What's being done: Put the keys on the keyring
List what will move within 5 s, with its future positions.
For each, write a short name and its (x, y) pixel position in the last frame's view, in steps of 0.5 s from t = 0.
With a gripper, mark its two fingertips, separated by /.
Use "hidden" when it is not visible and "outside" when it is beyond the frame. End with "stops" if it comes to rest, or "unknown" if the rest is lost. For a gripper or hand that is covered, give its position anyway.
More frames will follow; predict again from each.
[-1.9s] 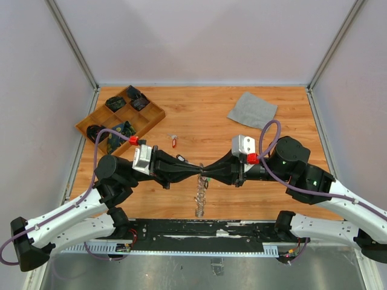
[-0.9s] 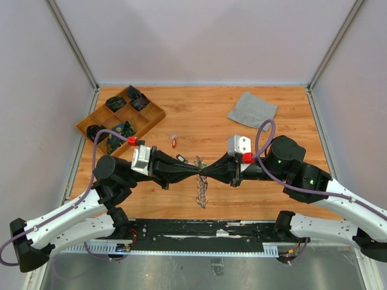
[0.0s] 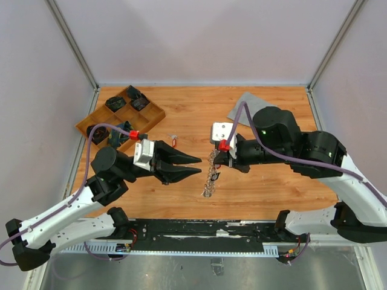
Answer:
large metal keyring with tagged keys: (212, 173) (217, 178) (215, 178) (212, 179) (209, 182) (209, 184) (209, 181) (209, 181) (209, 185) (207, 192) (203, 192)
robot's left gripper: (201, 160)/(201, 169) (207, 160)/(208, 169) (209, 162)/(210, 170) (210, 165)/(211, 167) (208, 169)/(208, 169) (205, 170)/(205, 170) (206, 166)/(206, 166) (206, 168)/(206, 168) (204, 173)/(204, 173) (203, 177)/(203, 177) (203, 177)/(203, 177)
robot's right gripper: (213, 161)/(213, 161) (218, 167)/(218, 167) (215, 168)/(215, 167) (212, 169)/(212, 168) (216, 166)/(216, 161) (221, 167)/(223, 163) (207, 180)/(210, 168) (213, 180)/(216, 169) (220, 178)/(222, 170) (211, 185)/(212, 174) (205, 183)/(205, 173)

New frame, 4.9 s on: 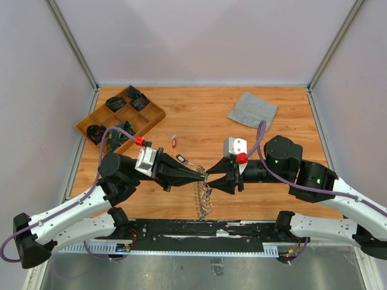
large metal keyring with tagged keys: (203, 192) (204, 192) (205, 192) (204, 193) (203, 194) (205, 192) (205, 189) (207, 184) (211, 177) (235, 154) (232, 164)
robot's left gripper: (203, 177)/(203, 177) (203, 177)/(203, 177) (203, 177)/(203, 177) (203, 177)/(203, 177) (204, 177)/(204, 177) (204, 177)/(204, 177) (204, 176)/(204, 176) (208, 169)/(208, 169) (210, 158)/(210, 158) (233, 140)/(233, 140) (222, 162)/(222, 162)
robot's right gripper: (205, 184)/(206, 173) (205, 178)/(205, 177) (211, 176)/(211, 175) (207, 185)/(208, 172) (204, 184)/(204, 182) (209, 180)/(209, 179) (206, 180)/(206, 179) (215, 176)/(220, 160) (242, 148)/(256, 141) (246, 159)/(261, 153) (241, 165)/(255, 160)

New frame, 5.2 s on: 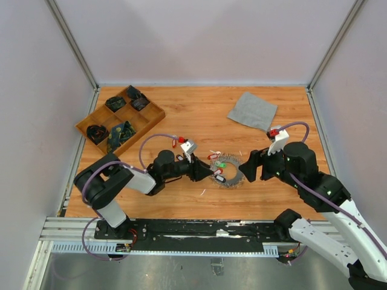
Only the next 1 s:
robot's left gripper: (210, 167)/(214, 171) (183, 147)/(198, 156) (149, 155)/(168, 158)
robot's right gripper: (240, 165)/(257, 159) (241, 161)/(262, 153) (256, 162)/(278, 152)

